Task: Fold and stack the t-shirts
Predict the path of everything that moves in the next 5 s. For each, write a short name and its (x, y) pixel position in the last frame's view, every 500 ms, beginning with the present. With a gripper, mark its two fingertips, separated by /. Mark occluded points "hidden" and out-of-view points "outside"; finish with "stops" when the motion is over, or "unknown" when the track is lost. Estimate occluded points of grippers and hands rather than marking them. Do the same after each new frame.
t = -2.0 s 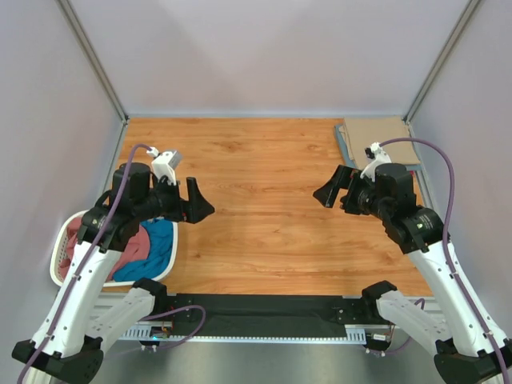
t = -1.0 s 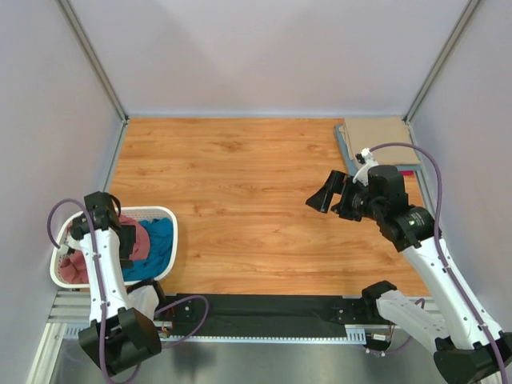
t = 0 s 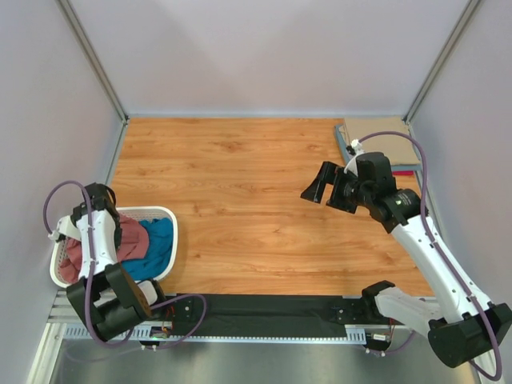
pink t-shirt: (104, 247) (107, 235) (184, 191) (291, 222) (294, 222) (294, 222) (282, 211) (263, 206) (263, 206) (265, 206) (271, 209)
robot's left gripper: (113, 249)/(113, 249) (105, 208)/(105, 208) (187, 119)/(187, 119) (239, 226)/(256, 224) (226, 222)/(243, 218) (240, 213)/(255, 210) (237, 203)/(237, 203) (203, 208)/(203, 208) (202, 203)/(202, 203) (202, 202)/(202, 202) (181, 171)/(181, 171)
robot's right gripper: (302, 195)/(326, 202) (303, 195)/(327, 202) (309, 193)/(332, 200) (321, 205)/(347, 213) (317, 203)/(340, 210) (318, 220)/(340, 231) (311, 198)/(316, 200) (292, 175)/(306, 178) (263, 247)/(279, 247) (265, 261)/(271, 261) (323, 216)/(323, 216)

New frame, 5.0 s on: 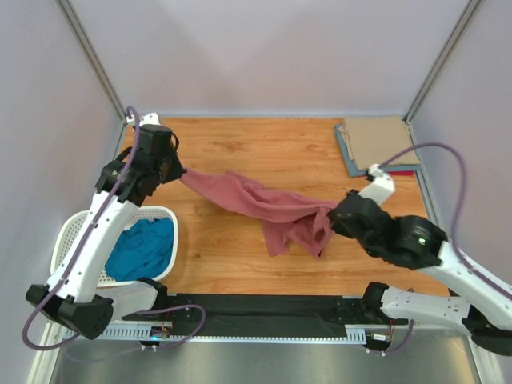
pink t-shirt: (272, 210) (275, 218) (277, 224) stops
robot's left gripper: (179, 167)/(179, 167) (181, 190)/(181, 190) (182, 189)/(182, 189) (185, 188)/(185, 188) stops
robot's right gripper: (330, 213)/(330, 213) (346, 207)/(346, 207) (325, 185)/(333, 188) (316, 231)/(324, 236) (319, 237)/(326, 243) (317, 242)/(324, 247) (322, 245)/(327, 249) (334, 224)/(334, 224) (335, 234)/(340, 237) (349, 242)/(357, 246) (351, 244)/(360, 249)

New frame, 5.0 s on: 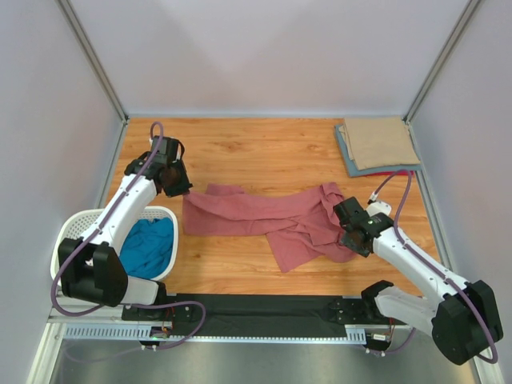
pink t-shirt: (278, 222) (279, 222) (308, 200) (321, 216) (288, 204) (286, 125) (277, 146) (268, 190) (268, 197) stops
robot's left gripper: (188, 191)/(188, 191) (189, 193)/(189, 193) (166, 151)/(166, 151) (141, 159)/(141, 159) (159, 128)/(159, 128) (129, 59)/(129, 59) (153, 162)/(153, 162) (165, 222)/(165, 222) (169, 225)/(169, 225) (171, 229)/(171, 229) (175, 237)/(175, 237)
robot's right gripper: (351, 244)/(360, 249) (358, 225)/(358, 225) (417, 146)/(417, 146) (500, 176)/(500, 176) (395, 97)/(395, 97) (411, 26)/(411, 26) (398, 142)/(398, 142) (372, 239)/(372, 239) (381, 241)/(381, 241) (388, 237)/(388, 237) (403, 232)/(403, 232)

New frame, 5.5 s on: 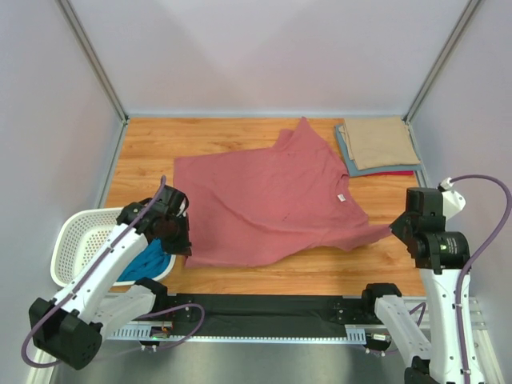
pink t-shirt: (266, 198) (272, 193) (271, 191) (270, 191) (270, 191) (270, 191) (270, 191) (270, 191) (270, 191) (277, 195) (282, 198)
robot's left gripper: (190, 253)/(190, 253) (175, 235)/(175, 235) (171, 217)/(171, 217) (175, 205)/(175, 205) (169, 196)/(173, 196) (203, 205)/(208, 204) (207, 214)/(212, 214) (203, 207)/(207, 206) (206, 204)/(210, 203) (206, 198)/(211, 197) (205, 202)/(210, 202)
robot's right gripper: (401, 227)/(401, 227) (390, 200)/(390, 200) (371, 176)/(372, 176) (359, 171)/(360, 171) (360, 178)/(369, 183) (365, 200)/(372, 205) (367, 225)/(374, 230) (373, 226)/(377, 231) (362, 216)/(368, 224) (375, 232)/(375, 232) (387, 237)/(387, 237)

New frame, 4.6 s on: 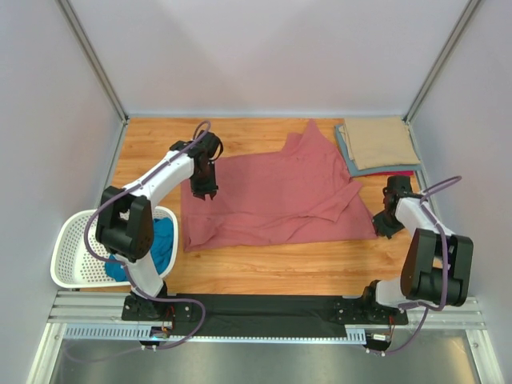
robot's left gripper: (206, 198)/(211, 198) (202, 205)/(207, 204) (193, 214)/(199, 215) (194, 213)/(202, 215) (195, 216)/(201, 217) (193, 218)/(193, 218) (190, 214)/(201, 217) (193, 217)/(202, 219) (195, 219)/(195, 219) (187, 214)/(187, 214) (178, 205)/(184, 206)
robot's right gripper: (379, 234)/(379, 234) (387, 237)/(387, 237) stops

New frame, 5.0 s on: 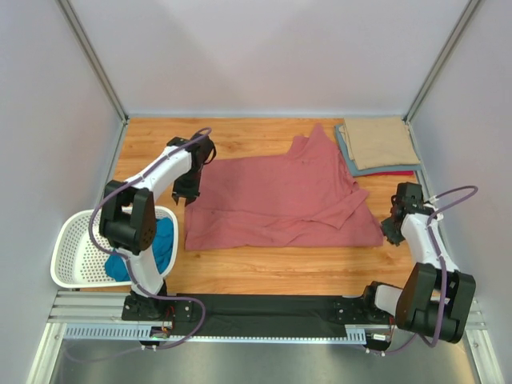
robot's left gripper: (179, 204)/(185, 205) (197, 233)/(201, 233) (181, 241)/(185, 241) (201, 231)/(201, 231) (195, 244)/(195, 244) (192, 239)/(196, 239) (205, 207)/(214, 207) (205, 211)/(214, 212) (205, 212)/(215, 212) (209, 214)/(218, 214) (209, 214)/(218, 215)
robot's right gripper: (387, 236)/(389, 239) (370, 234)/(372, 237) (375, 245)/(378, 248) (374, 235)/(375, 237) (377, 241)/(377, 242) (381, 235)/(383, 238) (342, 227)/(349, 234) (334, 232)/(340, 239) (336, 226)/(341, 232) (334, 220)/(339, 226) (334, 221)/(339, 227)

